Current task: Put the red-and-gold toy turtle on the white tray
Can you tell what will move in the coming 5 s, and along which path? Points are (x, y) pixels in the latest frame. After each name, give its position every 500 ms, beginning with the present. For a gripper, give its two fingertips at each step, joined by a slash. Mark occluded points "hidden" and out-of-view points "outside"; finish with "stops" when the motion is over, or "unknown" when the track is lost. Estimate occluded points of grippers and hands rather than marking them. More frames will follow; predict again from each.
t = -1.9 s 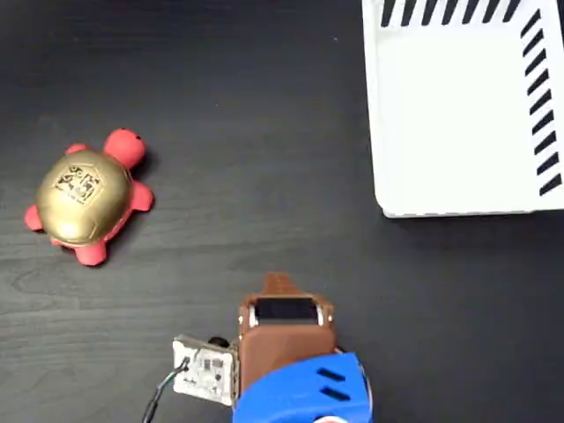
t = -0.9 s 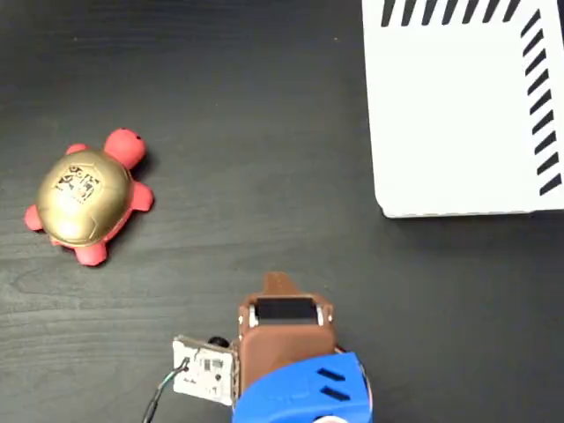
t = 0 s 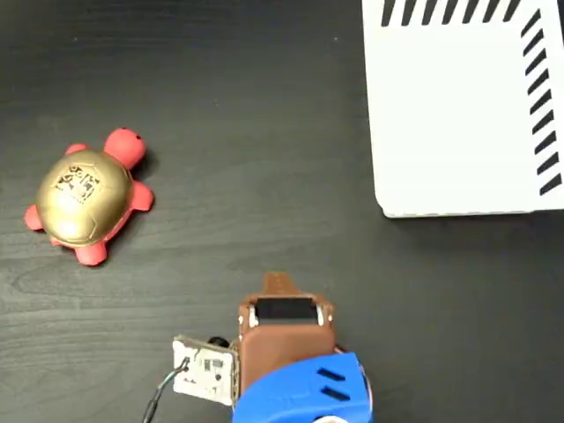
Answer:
brown robot gripper: (278, 274)/(279, 281) (278, 274)/(279, 281) (278, 274)/(279, 281) (278, 274)/(279, 281) (271, 275)/(273, 282) (263, 277)/(266, 284) (256, 278)/(258, 286) (198, 226)/(207, 250) (141, 173)/(156, 214) (95, 140)/(120, 201) (75, 144)/(112, 233)

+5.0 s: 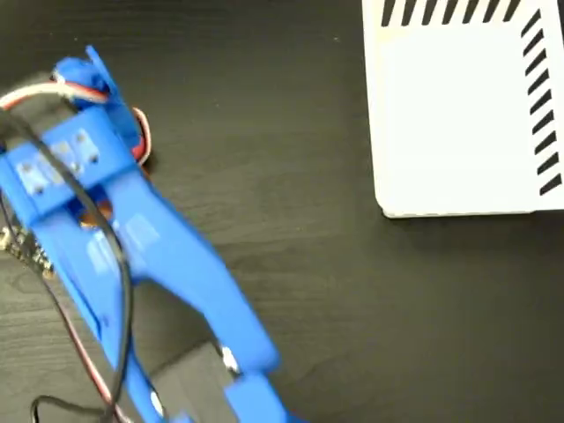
red-and-gold toy turtle: (88, 196) (88, 196) (88, 196) (88, 197) (88, 199) (74, 174) (87, 161) (226, 86) (360, 50) (450, 46) (465, 70)
brown robot gripper: (75, 144)/(112, 233) (72, 141)/(112, 233) (75, 150)/(113, 241) (72, 155)/(106, 241) (69, 159)/(101, 241) (51, 132)/(87, 220) (57, 118)/(101, 211) (210, 42)/(229, 143) (359, 15)/(353, 100) (458, 4)/(436, 91) (473, 22)/(450, 111)

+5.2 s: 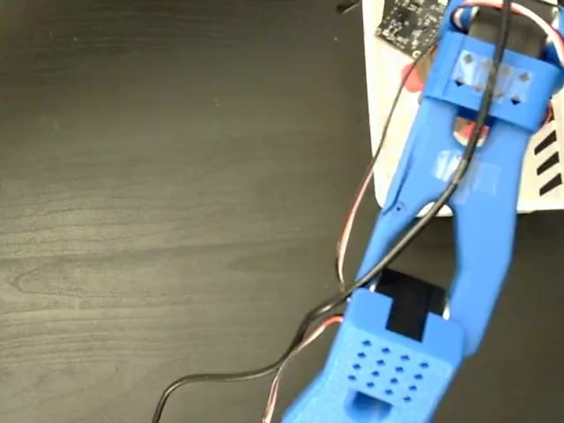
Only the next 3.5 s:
red-and-gold toy turtle: (468, 78) (458, 81) stops
brown robot gripper: (476, 31)/(453, 118) (468, 31)/(443, 137) (395, 38)/(378, 121) (306, 48)/(301, 95) (230, 66)/(235, 83) (240, 141)/(244, 155) (250, 217)/(253, 227) (258, 278)/(261, 285)

